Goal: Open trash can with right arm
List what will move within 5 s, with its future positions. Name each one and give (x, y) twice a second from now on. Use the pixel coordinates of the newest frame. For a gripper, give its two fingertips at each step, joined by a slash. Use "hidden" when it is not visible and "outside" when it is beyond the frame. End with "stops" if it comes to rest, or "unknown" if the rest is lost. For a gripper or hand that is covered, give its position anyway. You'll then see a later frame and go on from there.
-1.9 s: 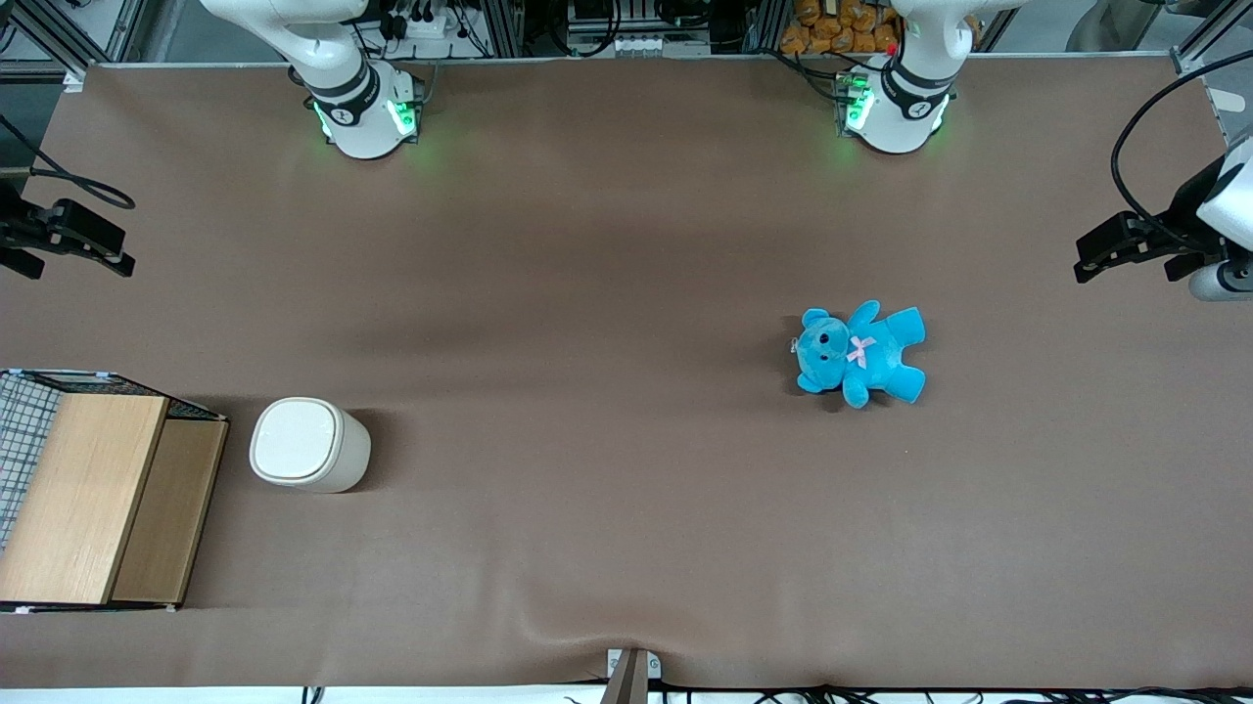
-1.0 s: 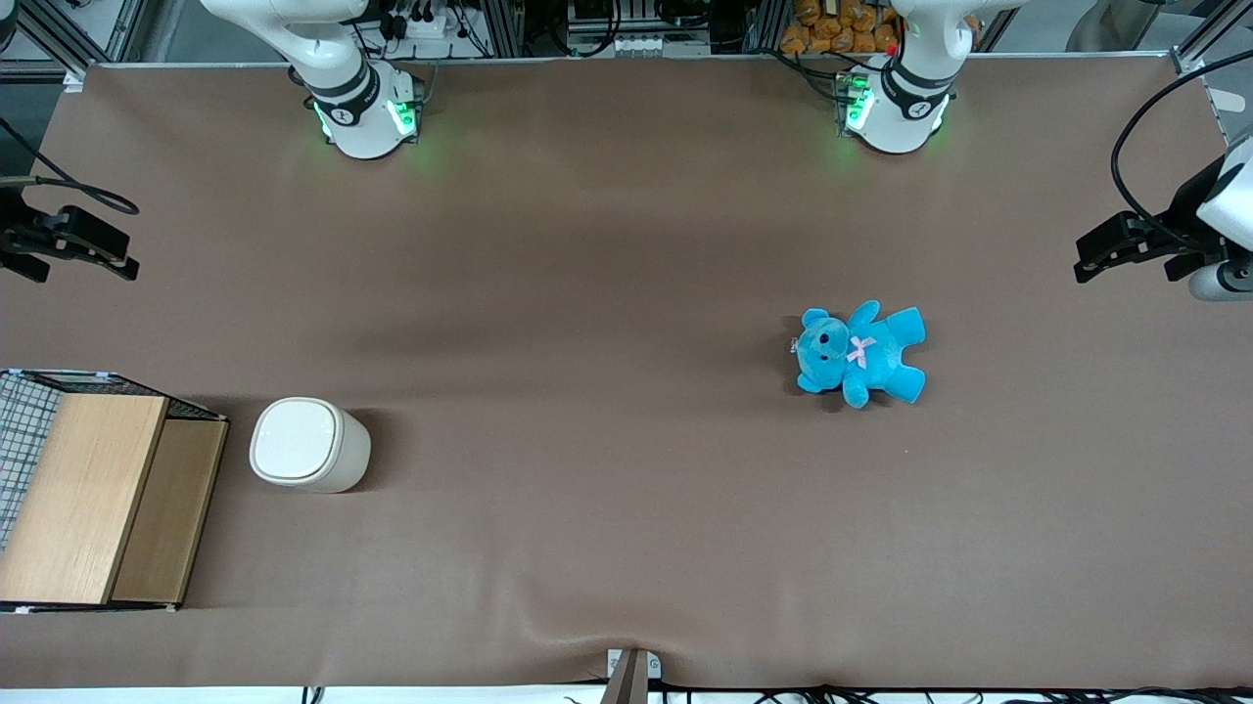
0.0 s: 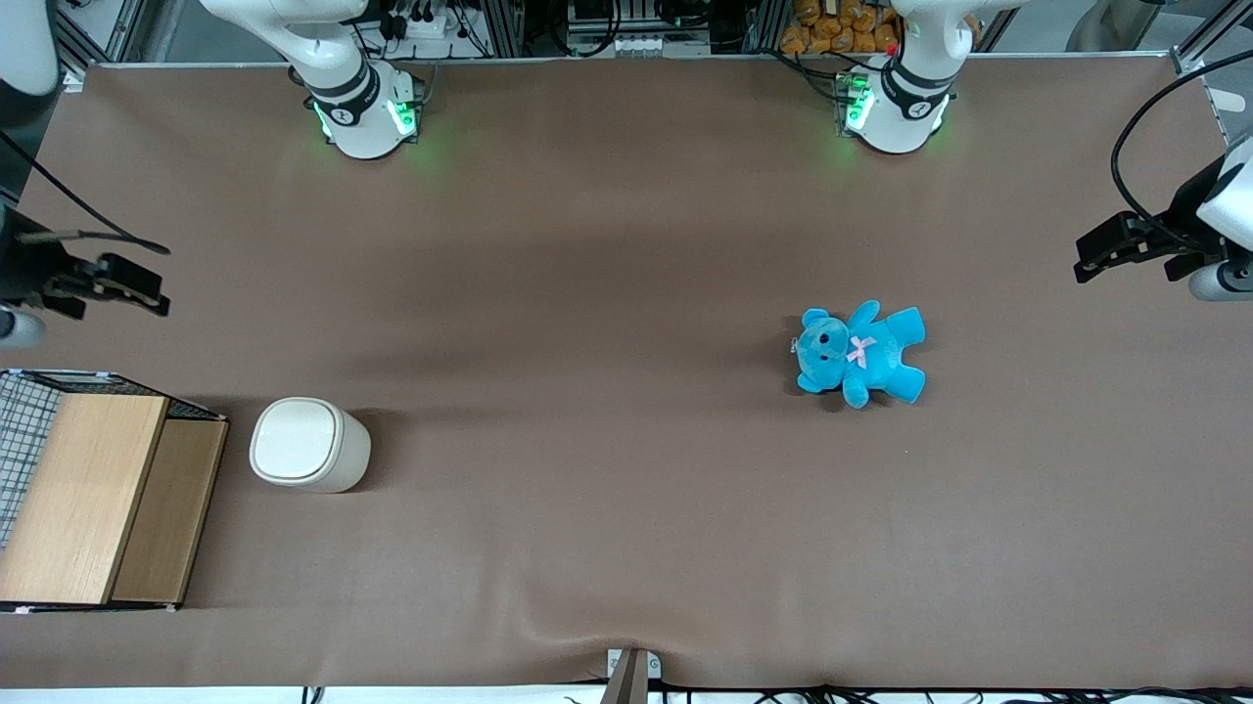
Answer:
gripper: (92, 315)/(168, 312) (152, 374)/(215, 369) (223, 416)/(252, 414) (250, 422)/(252, 422) (252, 423)/(252, 423) (251, 423)/(252, 423) (256, 431)/(256, 431) (261, 442)/(261, 442) stops

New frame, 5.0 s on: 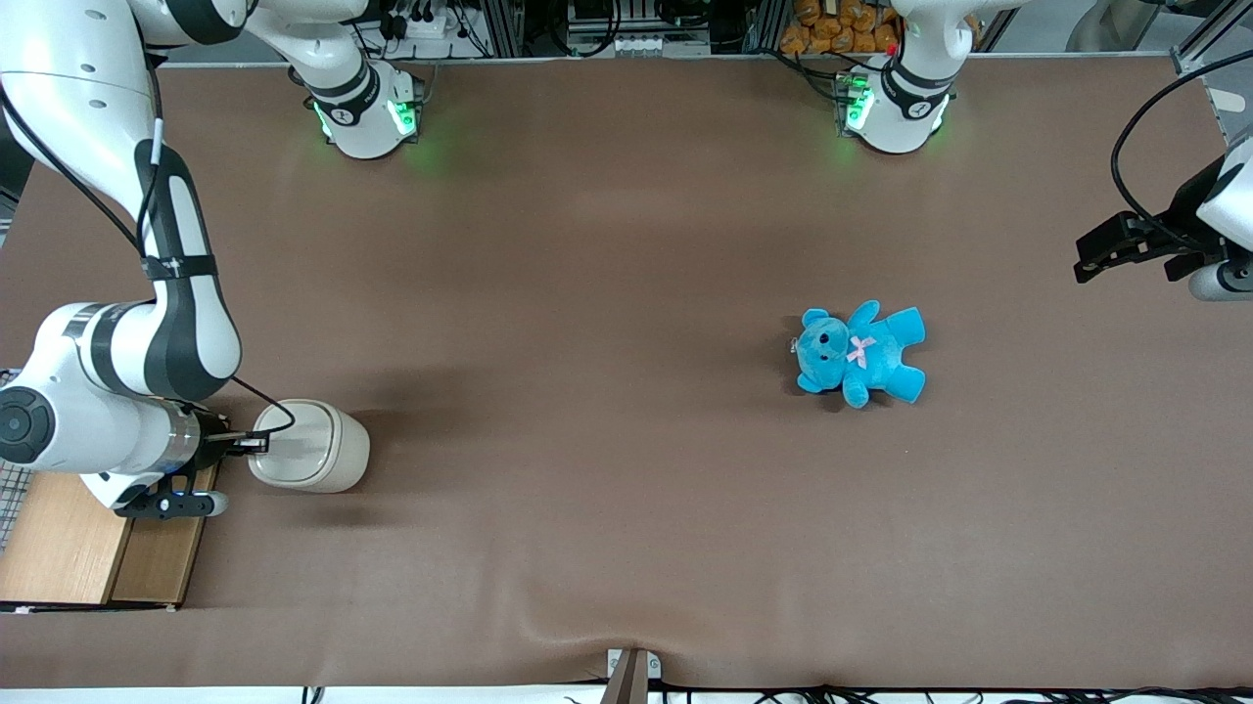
gripper: (263, 448)/(263, 448) (263, 449)/(263, 449) (267, 444)/(267, 444) (261, 433)/(262, 433) (251, 418)/(264, 418) (207, 416)/(265, 415) (154, 396)/(220, 397) (94, 355)/(162, 358) (69, 297)/(141, 298) (42, 253)/(121, 254) (52, 253)/(132, 253)

